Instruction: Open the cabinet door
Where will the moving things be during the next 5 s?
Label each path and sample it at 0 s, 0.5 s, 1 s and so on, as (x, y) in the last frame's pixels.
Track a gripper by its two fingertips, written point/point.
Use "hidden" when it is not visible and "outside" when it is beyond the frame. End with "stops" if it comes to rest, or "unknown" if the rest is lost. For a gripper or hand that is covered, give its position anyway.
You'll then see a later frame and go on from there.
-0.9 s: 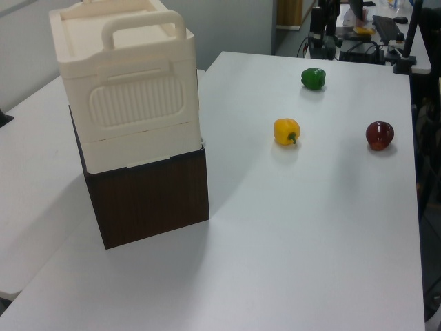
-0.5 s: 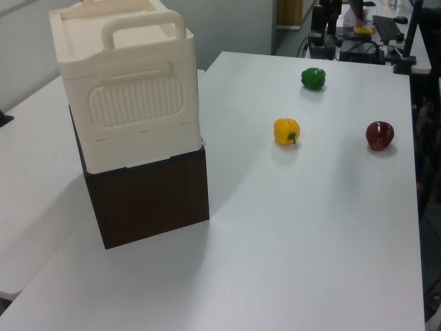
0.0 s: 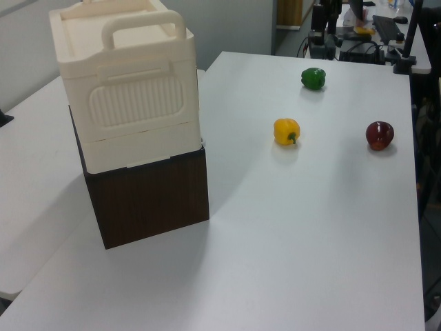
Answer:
gripper: (334, 33)/(322, 45) (334, 33)/(322, 44) (334, 32)/(322, 43) (330, 34)/(320, 43) (318, 33)/(310, 40) (294, 30)/(293, 37) (259, 36)/(259, 43) (238, 48)/(239, 57) (220, 62)/(225, 75) (204, 77)/(209, 90) (197, 85)/(199, 94)

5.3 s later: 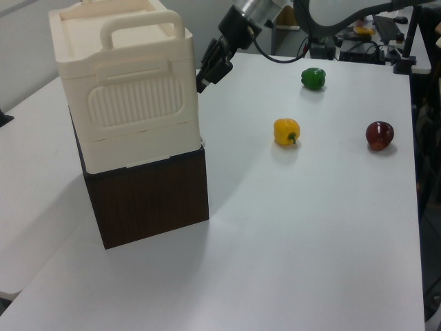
cream plastic cabinet door: hidden hidden hidden hidden (199, 62) (210, 51) (208, 44) (204, 41) stops
gripper: (195, 86)/(196, 91) (195, 87)/(196, 90) (195, 87)/(196, 90) (198, 87)/(199, 90) (237, 72)/(237, 75) (276, 53)/(274, 63) (295, 45)/(286, 58) (308, 40)/(297, 52) (316, 37)/(305, 48) (324, 32)/(312, 43) (324, 32)/(313, 43)

